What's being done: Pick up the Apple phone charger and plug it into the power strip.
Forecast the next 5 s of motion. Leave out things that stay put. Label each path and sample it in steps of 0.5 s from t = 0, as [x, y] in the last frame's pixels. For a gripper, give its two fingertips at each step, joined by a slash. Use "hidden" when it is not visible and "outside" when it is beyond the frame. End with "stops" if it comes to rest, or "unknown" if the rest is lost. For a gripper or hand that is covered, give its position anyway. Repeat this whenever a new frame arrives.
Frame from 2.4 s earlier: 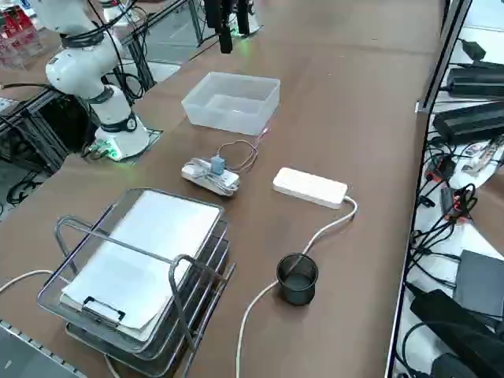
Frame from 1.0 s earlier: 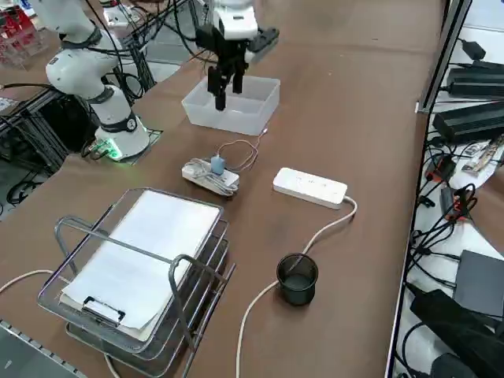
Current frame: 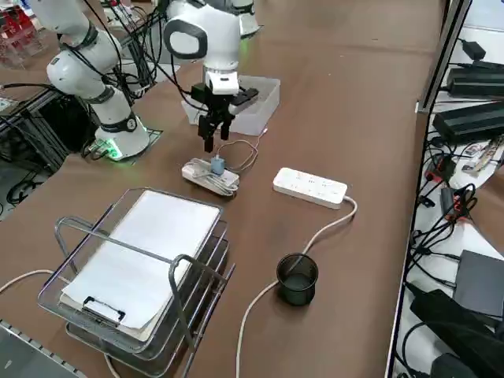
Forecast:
blue phone charger: [217, 165] [217, 165] [217, 165] [218, 165] [218, 165] [219, 164] [220, 162] [220, 160] [245, 141] [266, 136] [278, 143]
gripper: [209, 151]/[225, 140] [211, 158]/[227, 150] [214, 163]/[228, 154] [213, 166]/[225, 158] [212, 167]/[222, 161] [214, 167]/[220, 163] [212, 166]/[218, 163] [217, 161]/[224, 157] [240, 142]/[246, 138] [265, 135]/[271, 130] [275, 147]/[281, 140]

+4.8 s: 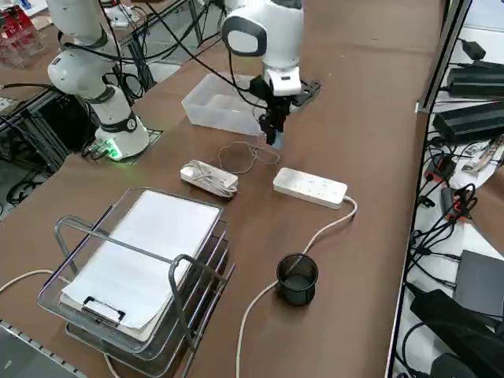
blue phone charger: [276, 139] [280, 147] [285, 156] [286, 160] [286, 164] [286, 166] stops
gripper: [271, 142]/[277, 136] [277, 153]/[282, 147] [280, 161]/[285, 154] [284, 163]/[289, 156] [282, 166]/[287, 159] [281, 169]/[286, 162] [281, 169]/[286, 162] [281, 169]/[286, 162] [281, 171]/[286, 164] stops

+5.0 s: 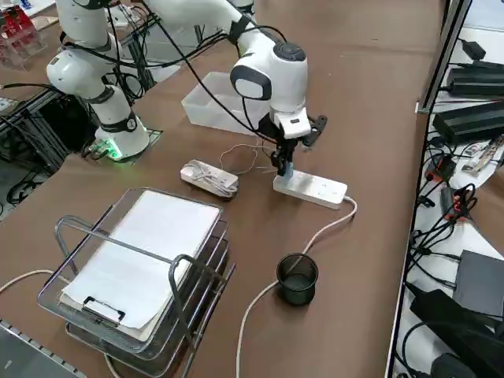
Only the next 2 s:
gripper: [282, 173]/[288, 165] [285, 173]/[297, 154] [288, 134]/[302, 114] [273, 93]/[290, 73] [245, 65]/[263, 46]

